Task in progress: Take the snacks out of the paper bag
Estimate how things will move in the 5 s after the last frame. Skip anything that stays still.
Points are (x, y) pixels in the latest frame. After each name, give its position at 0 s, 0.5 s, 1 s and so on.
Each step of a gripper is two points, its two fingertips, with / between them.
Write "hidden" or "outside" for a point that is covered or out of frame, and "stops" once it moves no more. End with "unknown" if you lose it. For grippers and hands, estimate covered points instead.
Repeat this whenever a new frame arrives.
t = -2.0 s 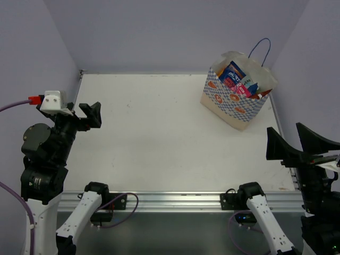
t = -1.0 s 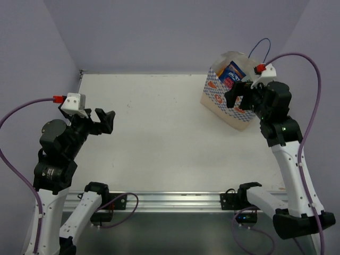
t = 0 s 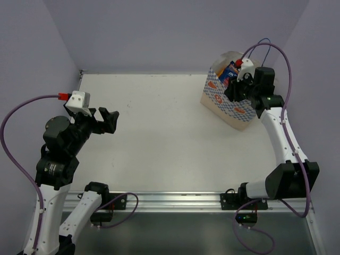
checkered paper bag: (238, 91) (237, 92) (209, 111) (163, 134) (154, 134) (154, 134) (154, 133) (153, 133) (151, 132) (147, 126) (147, 126)
small pink snack packet: hidden hidden hidden (154, 130) (145, 135) (145, 135) (145, 135) (144, 134) (143, 132) (140, 122) (140, 122)
small pale blue snack packet: hidden hidden hidden (176, 139) (169, 140) (169, 140) (168, 140) (168, 139) (167, 139) (158, 135) (158, 135)
dark blue Burts crisp bag: (233, 78) (228, 83) (203, 99) (163, 122) (156, 124) (156, 123) (156, 123) (156, 122) (157, 121) (158, 116) (158, 116)
blue Doritos bag: hidden hidden hidden (164, 141) (152, 144) (152, 144) (152, 144) (151, 143) (149, 142) (140, 133) (140, 133)
red Doritos bag: hidden hidden hidden hidden (150, 151) (149, 151) (149, 151) (148, 150) (145, 148) (133, 138) (133, 138)
orange snack bag: (222, 74) (220, 76) hidden hidden hidden (152, 115) (152, 115) (153, 114) (155, 114) (159, 111) (159, 111)
robot's left gripper: (96, 109)/(118, 112) (96, 109)/(118, 112) (95, 107)/(117, 110) (97, 107)/(118, 110) (97, 111)/(119, 112) (111, 113)/(129, 115) (117, 126)/(132, 125) (122, 125)/(127, 124) (126, 116)/(126, 116) (122, 97)/(132, 98) (120, 106)/(129, 109)
robot's right gripper: (225, 93)/(230, 90) (218, 94)/(218, 94) (185, 104)/(185, 104) (132, 110)/(133, 110) (124, 115)/(142, 106) (154, 118)/(172, 107) (169, 128)/(185, 116) (172, 128)/(189, 117) (176, 128)/(193, 116) (183, 128)/(200, 116) (188, 131)/(204, 117)

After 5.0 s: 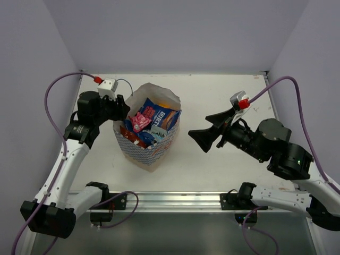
small pink snack packet: (140, 122) (141, 121) (142, 117) (141, 119) (137, 128) (134, 127) (160, 110) (191, 109) (191, 118) (190, 120) hidden
small pale blue snack packet: (158, 135) (159, 135) (158, 135) (156, 141) (149, 146) (148, 146) (149, 146) (150, 147) (149, 148) (149, 147) (162, 132)
dark blue Burts crisp bag: (158, 116) (159, 116) (158, 115) (160, 123) (157, 130) (156, 130) (155, 127) (154, 127) stops
blue Doritos bag: (140, 133) (141, 133) (140, 130) (136, 129) (132, 134) (130, 134) stops
red Doritos bag: (133, 138) (133, 137) (131, 133) (129, 134) (122, 141) stops
orange snack bag: (159, 111) (160, 111) (161, 112) hidden hidden hidden hidden (153, 121) stops
green and yellow snack packet: hidden hidden (149, 146) (146, 150) (138, 156) (137, 156) (139, 156) stops
robot's left gripper: (120, 106)/(129, 108) (127, 105)/(127, 105) (129, 95)/(129, 95) (129, 92)/(129, 92) (127, 100)/(127, 100) (127, 102)/(127, 102) (123, 100)/(123, 100) (124, 101)/(124, 101) (123, 104)/(123, 104) stops
robot's right gripper: (188, 131)/(204, 117) (187, 134)/(203, 118) (169, 118)/(186, 100) (138, 125)/(151, 110) (131, 131)/(143, 118) (135, 127)/(135, 126) (163, 110)/(163, 109) (205, 104)/(205, 104) (187, 116)/(200, 115) (171, 119)/(184, 107) (142, 147)/(152, 135)

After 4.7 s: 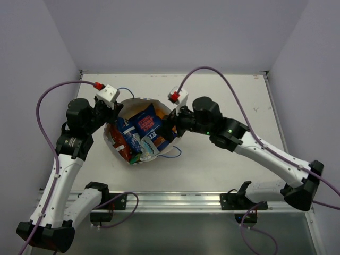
small pale blue snack packet: (149, 147) (168, 124) (188, 102) (200, 90) (194, 98) hidden hidden (195, 101) stops
dark blue Burts crisp bag: (152, 128) (152, 129) (152, 130) (152, 130) (152, 130) (152, 130) (152, 130) (151, 130) (156, 125) (188, 106) (219, 87)
green and yellow snack packet: (139, 157) (139, 157) (140, 157) (140, 157) (140, 157) (140, 157) (141, 157) (142, 156) (146, 154) stops
robot's right gripper: (156, 131)/(167, 118) (142, 147)/(150, 138) (151, 129)/(152, 129) (216, 76)/(217, 76) (200, 92)/(200, 92) (193, 92)/(207, 91) (149, 112)/(162, 99) (143, 127)/(157, 117) (147, 124)/(150, 122) (160, 103)/(161, 102) (222, 78)/(223, 78)

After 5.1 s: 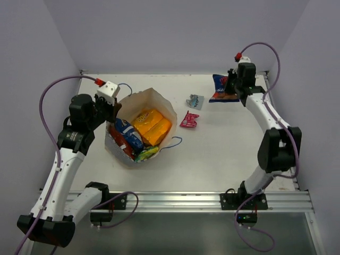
dark blue Burts crisp bag: (224, 89) (224, 93) (224, 98) (224, 102) stops
blue Doritos bag: (129, 135) (130, 135) (131, 135) (132, 135) (133, 133) (168, 98) (244, 78) (248, 102) (245, 99) stops
robot's right gripper: (224, 86)/(225, 86) (214, 91)/(228, 93) (156, 109)/(170, 98) (129, 140)/(141, 131) (137, 132)/(137, 132) (172, 99)/(172, 99) (249, 73)/(250, 73) (247, 86)/(253, 87) (194, 84)/(212, 80) (133, 136)/(145, 124) (115, 147)/(125, 137)

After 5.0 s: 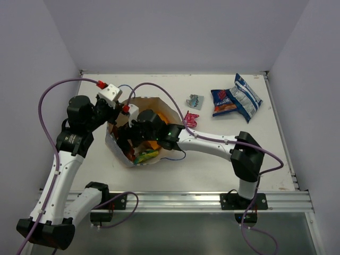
checkered paper bag: (143, 131) (143, 132) (143, 132) (143, 132) (144, 133) (144, 133) (145, 135) (144, 138) (143, 140) (143, 138) (143, 141)
small pink snack packet: (190, 120) (190, 120) (190, 120) (190, 120) (183, 116) (178, 111) stops
red Doritos bag: (123, 143) (129, 135) (179, 105) (213, 117) (204, 124) (199, 126) (199, 129) stops
orange snack bag: (149, 125) (148, 125) (148, 125) (148, 125) (148, 125) (149, 125) (151, 125) (151, 127) (149, 129) (149, 128) (146, 133)
orange snack bag: (160, 135) (161, 136) (161, 137) (161, 136) (161, 137) (161, 138) (161, 140) (161, 143) (160, 145) stops
green and yellow snack packet: (146, 156) (146, 156) (145, 156) (144, 156) (144, 157) (143, 157) (141, 155) (139, 155) (139, 156) (140, 156) (138, 162)
robot's right gripper: (115, 147)/(125, 138) (128, 136)/(128, 135) (183, 100)/(183, 100) (231, 110)/(231, 110) (205, 124)/(205, 124) (192, 121)/(200, 125) (204, 114)/(221, 114) (149, 140)/(162, 124) (140, 145)/(152, 129) (144, 129)/(145, 128) (146, 126)/(146, 125)

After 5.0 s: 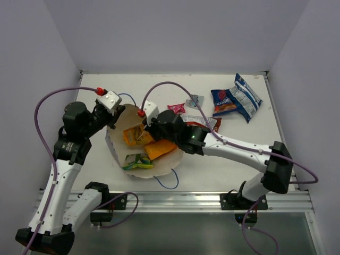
checkered paper bag: (143, 141) (141, 138) (138, 133) (138, 134) (138, 136) (138, 138) (137, 141) (137, 143) (136, 143) (135, 137) (133, 130)
orange snack bag: (143, 134) (180, 114) (229, 118) (237, 131) (237, 138) stops
orange snack bag: (160, 147) (156, 143) (153, 140) (153, 140) (153, 140) (152, 141) (151, 142) (150, 143) (147, 143) (147, 133) (231, 94)
green and yellow snack packet: (138, 162) (137, 161) (134, 158) (133, 157) (131, 156) (129, 155) (128, 155) (127, 155) (126, 156) (130, 155) (130, 152)
robot's left gripper: (124, 107)/(124, 107) (119, 104)/(119, 104) (119, 99)/(120, 99) (120, 98)/(120, 98) (120, 99)/(120, 99) (122, 100)/(122, 100) (124, 104)/(124, 104) (126, 106)/(126, 107) (126, 107)/(126, 107) (119, 104)/(119, 104) (113, 102)/(113, 102)
robot's right gripper: (146, 126)/(146, 126) (169, 113)/(169, 113) (242, 108)/(243, 108) (240, 122)/(246, 124) (205, 122)/(220, 120) (157, 144)/(165, 125) (145, 159)/(147, 139) (149, 157)/(151, 138) (149, 143)/(149, 142) (156, 132)/(157, 129) (236, 94)/(238, 93)

